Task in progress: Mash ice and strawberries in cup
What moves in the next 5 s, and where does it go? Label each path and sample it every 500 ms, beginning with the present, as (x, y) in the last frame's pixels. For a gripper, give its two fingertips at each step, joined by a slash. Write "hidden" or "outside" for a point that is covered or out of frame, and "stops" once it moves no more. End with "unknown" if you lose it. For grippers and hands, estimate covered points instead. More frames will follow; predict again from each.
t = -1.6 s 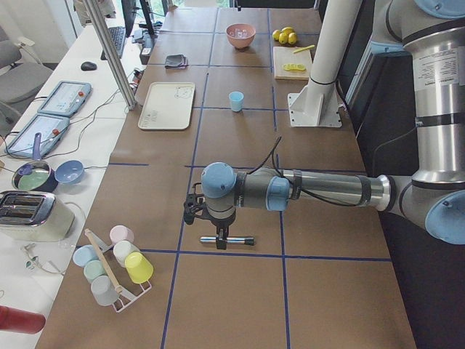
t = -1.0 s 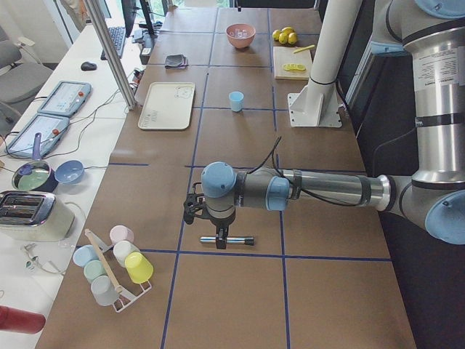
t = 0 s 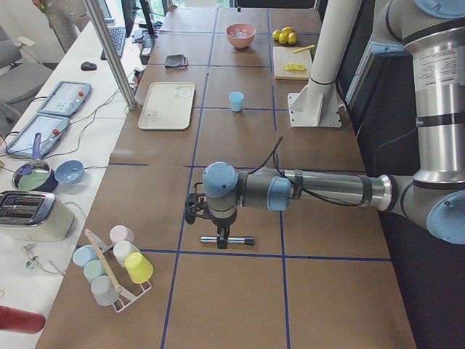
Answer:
robot's right gripper: (241, 15)/(239, 10) (241, 15)/(238, 11) (241, 16)/(238, 12) (241, 18)/(238, 15) (242, 25)/(238, 21) (244, 31)/(240, 25) (246, 34)/(244, 29) (247, 36)/(245, 31) (247, 36)/(245, 32) stops

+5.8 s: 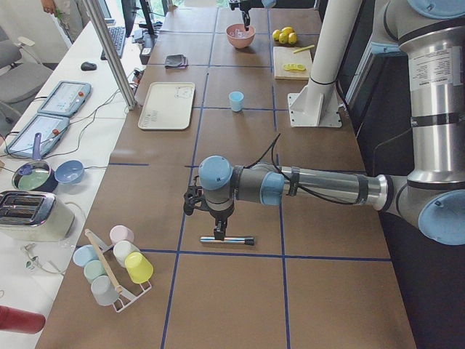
robot's right gripper: (248, 33)/(247, 32) (244, 37)/(243, 36) (241, 60)/(240, 59) (236, 90)/(237, 89) (234, 97)/(235, 95) (234, 97)/(236, 95) (235, 97)/(238, 94) (234, 83)/(239, 80) (232, 59)/(236, 56) (235, 38)/(238, 34) (239, 29)/(242, 24)

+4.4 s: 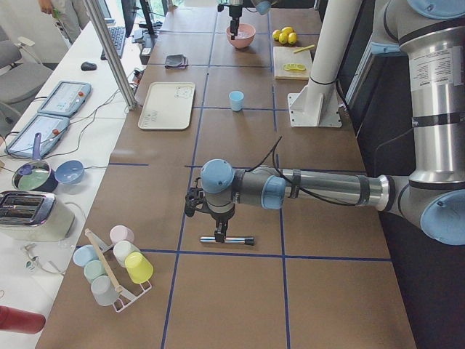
robot's right gripper: (234, 42)/(237, 39) (239, 30)/(242, 25) (236, 30)/(240, 24) (234, 32)/(239, 26) (235, 35)/(240, 29) (235, 36)/(240, 30) (236, 36)/(240, 31) (237, 36)/(239, 33) (238, 36)/(239, 34) (234, 29)/(236, 28) (228, 27)/(230, 26)

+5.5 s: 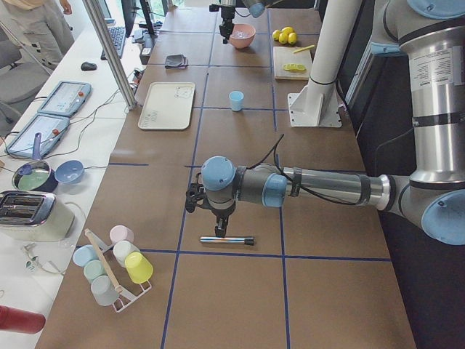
robot's right gripper: (226, 46)/(228, 45) (229, 74)/(231, 73) (233, 88)/(235, 87) (236, 93)/(238, 92) (233, 91)/(239, 89) (228, 64)/(236, 61) (233, 38)/(237, 34) (239, 33)/(240, 28) (240, 34)/(241, 29) (240, 37)/(241, 32) (241, 40)/(242, 34)

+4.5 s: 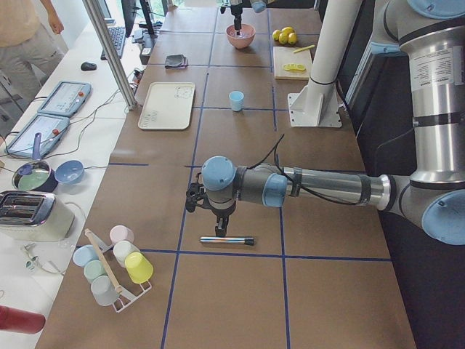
robot's left gripper: (223, 232)/(228, 208) (223, 232)/(228, 208) (223, 232)/(228, 208) (223, 232)/(228, 207) (223, 232)/(228, 207) (223, 232)/(228, 207) (223, 232)/(228, 207) (223, 232)/(228, 207) (223, 231)/(228, 207) (224, 222)/(228, 199) (228, 199)/(231, 179)
robot's right gripper: (240, 38)/(241, 32) (241, 40)/(242, 34) (241, 40)/(242, 37) (239, 38)/(239, 36) (232, 35)/(233, 34) (233, 62)/(235, 61) (238, 89)/(240, 88) (238, 94)/(240, 93) (237, 95)/(241, 92) (229, 83)/(237, 80) (222, 48)/(229, 45)

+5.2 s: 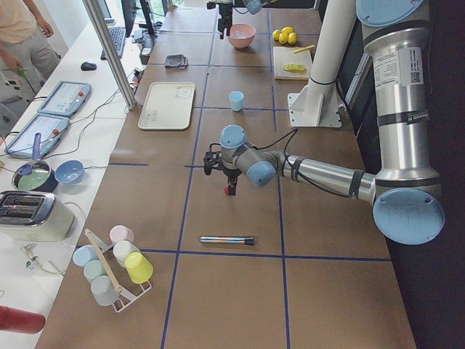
robot's left gripper: (232, 193)/(233, 174) (234, 189)/(234, 172) (230, 194)/(229, 177) (229, 197)/(229, 181) (229, 198)/(229, 184) (228, 193)/(228, 187) (224, 159)/(224, 154) (237, 105)/(236, 100) (239, 93)/(237, 89) stops

